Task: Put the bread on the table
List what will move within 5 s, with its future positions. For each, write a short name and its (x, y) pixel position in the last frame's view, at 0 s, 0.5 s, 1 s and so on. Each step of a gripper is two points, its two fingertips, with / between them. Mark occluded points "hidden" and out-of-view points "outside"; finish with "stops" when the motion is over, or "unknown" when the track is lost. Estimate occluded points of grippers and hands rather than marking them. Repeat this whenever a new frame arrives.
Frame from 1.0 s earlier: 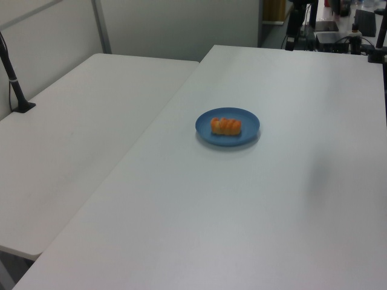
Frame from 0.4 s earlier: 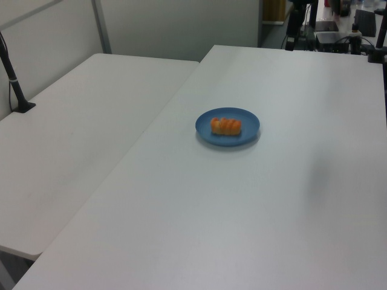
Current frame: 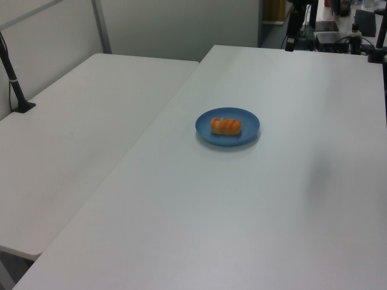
orange bread roll: (226, 126) (226, 126) (226, 126) (226, 126) (226, 126) (226, 126) (226, 126) (226, 126) (224, 115) (240, 93) (270, 98)
gripper: (293, 42)/(289, 51) (290, 53)/(286, 62) (268, 58)/(262, 69) (243, 82)/(236, 94) (233, 106)/(227, 118) (232, 117)/(226, 130) (232, 122)/(227, 134) (230, 128)/(228, 133) (228, 121)/(226, 125) (243, 93)/(241, 97) (279, 94)/(279, 98)

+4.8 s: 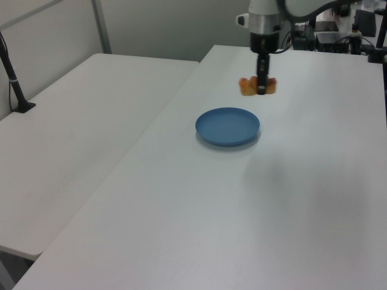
orange bread roll: (258, 86) (292, 121) (323, 156) (313, 192) (303, 226) (302, 231) stops
gripper: (263, 90)/(262, 95) (301, 105)/(303, 109) (327, 155)/(332, 162) (323, 207)/(327, 216) (308, 225)/(310, 234) (304, 227)/(307, 243) (302, 217)/(306, 243) (291, 152)/(287, 173) (300, 76)/(287, 89) (303, 49)/(292, 59) (296, 47)/(289, 56)

